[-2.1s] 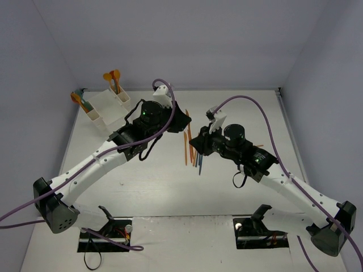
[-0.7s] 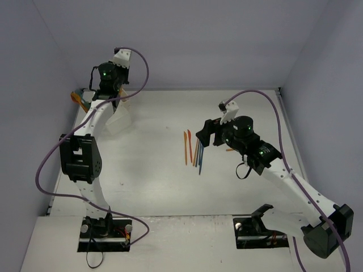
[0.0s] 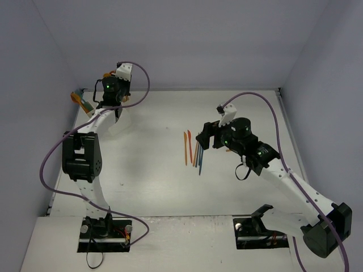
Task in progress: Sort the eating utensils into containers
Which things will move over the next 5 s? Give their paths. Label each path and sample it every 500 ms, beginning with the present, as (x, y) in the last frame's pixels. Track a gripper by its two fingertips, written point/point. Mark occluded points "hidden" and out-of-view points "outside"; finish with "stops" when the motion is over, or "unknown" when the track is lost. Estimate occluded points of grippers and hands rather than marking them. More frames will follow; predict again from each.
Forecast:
blue plastic knife: (201, 158) (201, 158) (201, 158) (202, 158) (202, 158) hidden hidden hidden (195, 126) (194, 125) (195, 120)
robot's left gripper: (126, 80)/(127, 81) (114, 81)/(129, 84) (105, 93)/(124, 92) (115, 122)/(132, 120) (120, 125)/(136, 123) (126, 126)/(142, 125) (132, 129)/(148, 128) (151, 128)/(166, 128) (178, 122)/(192, 122) (190, 121)/(201, 121) (196, 117)/(196, 117)
robot's right gripper: (198, 137)/(211, 132) (202, 140)/(213, 138) (199, 156)/(209, 155) (202, 169)/(211, 169) (202, 167)/(207, 168) (209, 167)/(210, 168) (212, 167)/(212, 167) (212, 159)/(212, 159) (201, 142)/(201, 142) (199, 142)/(199, 142) (195, 142)/(199, 141)

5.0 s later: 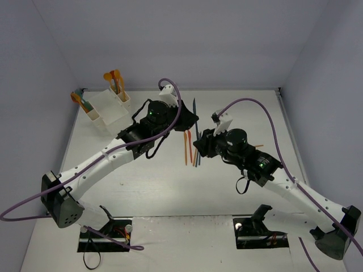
blue plastic knife: (196, 120) (160, 100) (125, 75) hidden hidden (118, 90) stops
orange plastic knife: (185, 148) (185, 148) (185, 148) (185, 148) (185, 148) (185, 148) (185, 148) (185, 148) (181, 147) (168, 147) (158, 143)
robot's left gripper: (196, 117)/(196, 117) (158, 94)/(158, 94) (124, 66)/(124, 66) (124, 75)/(124, 75) (120, 86)/(124, 86) (102, 72)/(118, 70) (108, 113)/(124, 111) (116, 138)/(131, 136) (119, 142)/(134, 140) (123, 143)/(137, 141) (134, 138)/(146, 134)
robot's right gripper: (195, 142)/(199, 141) (192, 142)/(205, 136) (193, 142)/(206, 136) (201, 135)/(215, 132) (200, 136)/(213, 132) (199, 142)/(210, 139) (189, 154)/(197, 152) (184, 155)/(189, 154) (185, 155)/(188, 154) (180, 155)/(180, 155) (157, 139)/(158, 139)

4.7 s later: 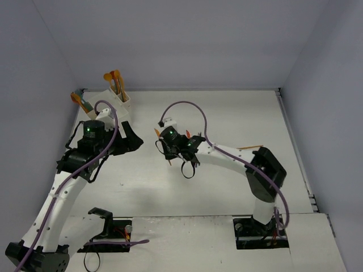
orange plastic knife: (163, 147) (154, 139) (149, 135) (147, 131) (141, 118) (128, 95) (121, 85) hidden (116, 91) stops
robot's left gripper: (128, 144)/(141, 141) (139, 131)/(150, 127) (139, 124)/(146, 121) (146, 121)/(146, 121) (138, 105)/(138, 105) (119, 68)/(119, 68) (119, 71)/(119, 71) (117, 77)/(121, 77) (97, 76)/(112, 73) (109, 127)/(123, 125) (113, 140)/(126, 137)
robot's right gripper: (167, 152)/(167, 152) (155, 143)/(155, 143) (154, 143)/(155, 143) (154, 143)/(154, 143) (156, 144)/(165, 138) (180, 136)/(191, 131) (188, 133)/(199, 130) (188, 136)/(198, 132) (186, 137)/(192, 135) (188, 147)/(193, 147) (190, 151)/(193, 150)

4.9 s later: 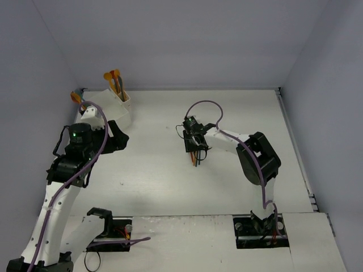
red-orange plastic knife: (190, 146) (184, 148) (159, 142) (153, 135) (153, 133) (152, 128) (143, 117) (132, 102) (120, 88) stops
robot's left gripper: (113, 139)/(126, 137) (117, 142)/(130, 139) (126, 140)/(137, 136) (138, 127)/(148, 124) (147, 121)/(152, 119) (150, 115)/(150, 115) (121, 79)/(121, 79) (118, 67)/(118, 67) (115, 68)/(115, 68) (108, 78)/(119, 76) (94, 75)/(111, 72)
robot's right gripper: (190, 151)/(194, 151) (186, 152)/(186, 152) (161, 143)/(161, 142) (158, 142)/(158, 142) (158, 141)/(158, 141) (155, 143)/(162, 138) (173, 141)/(183, 136) (184, 140)/(194, 136) (186, 141)/(196, 137) (190, 145)/(199, 142) (207, 149)/(214, 149)

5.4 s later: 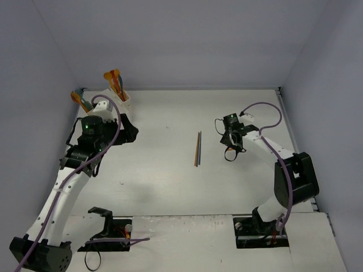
orange chopstick: (244, 148) (244, 147) (241, 141) (205, 129) (184, 125) (180, 130) (174, 128) (120, 104) (81, 99) (87, 103) (91, 105)
robot's left gripper: (122, 132)/(137, 130) (122, 141)/(136, 140) (123, 144)/(137, 143) (135, 134)/(147, 132) (161, 124)/(171, 122) (169, 115)/(178, 113) (176, 112)/(176, 112) (117, 88)/(117, 88) (78, 83)/(78, 83) (81, 90)/(81, 90) (79, 100)/(90, 96)
robot's right gripper: (228, 144)/(235, 148) (234, 147)/(239, 151) (233, 149)/(233, 149) (205, 138)/(205, 138) (188, 136)/(188, 136) (185, 140)/(185, 140) (181, 143)/(185, 139) (181, 140)/(192, 132) (191, 136)/(202, 129) (192, 136)/(203, 130) (192, 137)/(203, 132)

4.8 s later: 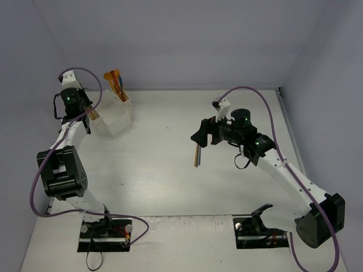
blue chopstick: (200, 148) (200, 148) (200, 148) (200, 148) (200, 148) (208, 146) hidden (189, 121) (187, 119) (184, 117) (132, 96)
robot's left gripper: (82, 94)/(83, 94) (73, 98)/(88, 93) (92, 109)/(112, 106) (105, 135)/(124, 133) (110, 136)/(129, 135) (120, 138)/(137, 137) (131, 140)/(147, 140) (153, 127)/(167, 125) (173, 117)/(186, 116) (186, 113)/(186, 113) (134, 90)/(134, 90)
robot's right gripper: (192, 137)/(203, 131) (195, 137)/(206, 134) (195, 155)/(204, 155) (201, 159)/(206, 159) (202, 159)/(205, 159) (212, 158)/(214, 158) (217, 157)/(217, 157) (200, 141)/(200, 141) (192, 141)/(192, 141) (189, 141)/(191, 140) (183, 144)/(196, 137)

